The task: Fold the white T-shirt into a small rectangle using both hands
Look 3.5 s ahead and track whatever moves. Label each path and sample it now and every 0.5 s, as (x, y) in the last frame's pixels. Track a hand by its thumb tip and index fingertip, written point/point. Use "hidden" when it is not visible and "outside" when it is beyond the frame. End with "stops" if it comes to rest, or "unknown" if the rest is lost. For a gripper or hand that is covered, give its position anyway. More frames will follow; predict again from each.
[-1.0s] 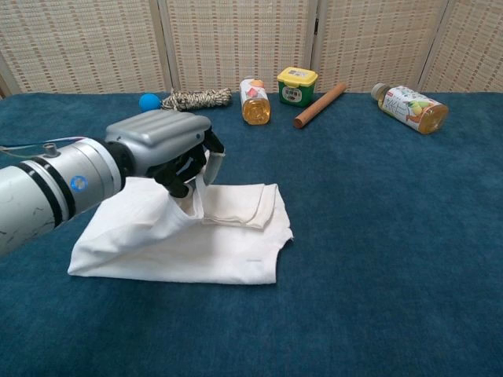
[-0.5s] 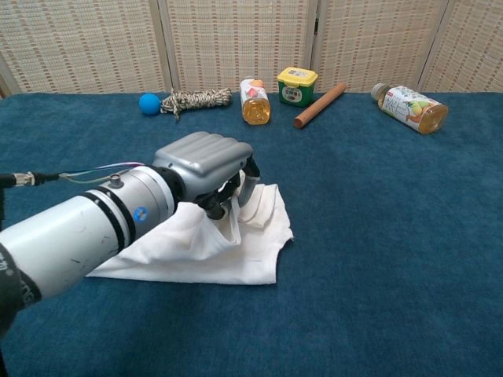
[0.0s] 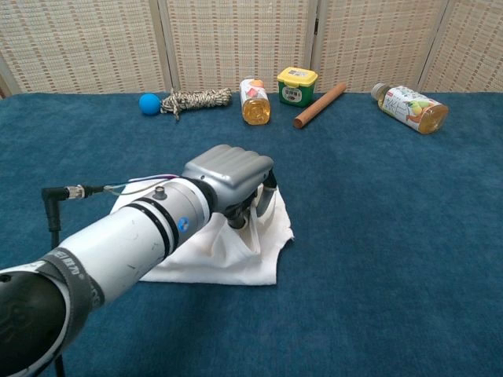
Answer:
left robot hand: (247, 220)/(259, 214) (262, 228)/(273, 221) (267, 232)/(296, 197) (271, 214)/(311, 142) (233, 227)/(275, 161) (260, 252)/(305, 181) (237, 246)/(279, 173) (105, 187)/(132, 113)

